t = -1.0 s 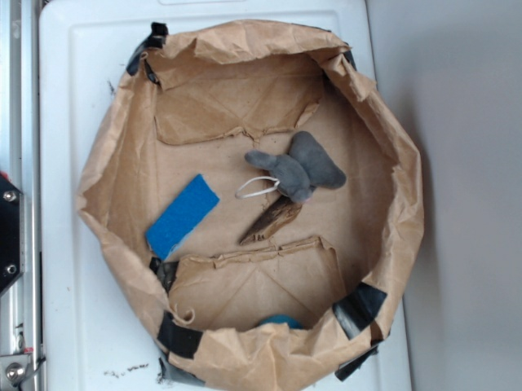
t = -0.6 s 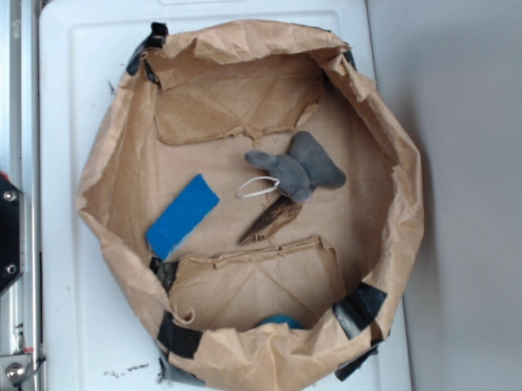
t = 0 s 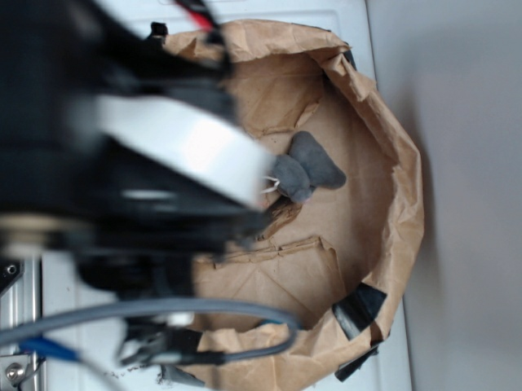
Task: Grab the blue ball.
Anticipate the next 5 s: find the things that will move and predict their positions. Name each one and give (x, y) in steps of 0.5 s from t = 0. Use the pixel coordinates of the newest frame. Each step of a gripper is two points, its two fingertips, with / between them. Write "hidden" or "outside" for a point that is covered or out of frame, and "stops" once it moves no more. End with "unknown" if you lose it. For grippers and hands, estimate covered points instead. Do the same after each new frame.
blue ball: (280, 338) (280, 338) (280, 338) (280, 338) (281, 340) (280, 342) (280, 340) (280, 340) (280, 340) (286, 339) (293, 335)
gray plush toy: (301, 167) (301, 167) (301, 167) (301, 167) (301, 167) (312, 183) (297, 160) hidden (297, 160) hidden hidden
black robot gripper: (159, 273)/(196, 212) (184, 266)/(220, 205) (210, 200)/(249, 147) (223, 204)/(260, 158) (237, 279)/(277, 236) (256, 308)/(302, 271) (250, 310)/(303, 284) (246, 276)/(301, 256) (233, 286)/(291, 271) (249, 319)/(307, 307) (264, 337)/(321, 328)

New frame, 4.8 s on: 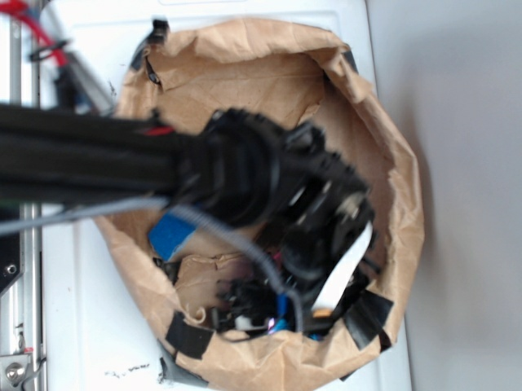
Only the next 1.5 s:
blue ball: (292, 338) (293, 329) (300, 292) (293, 255)
black robot gripper: (263, 339)/(321, 331) (265, 333)/(321, 324) (273, 290)/(325, 287) (270, 250)/(319, 248)

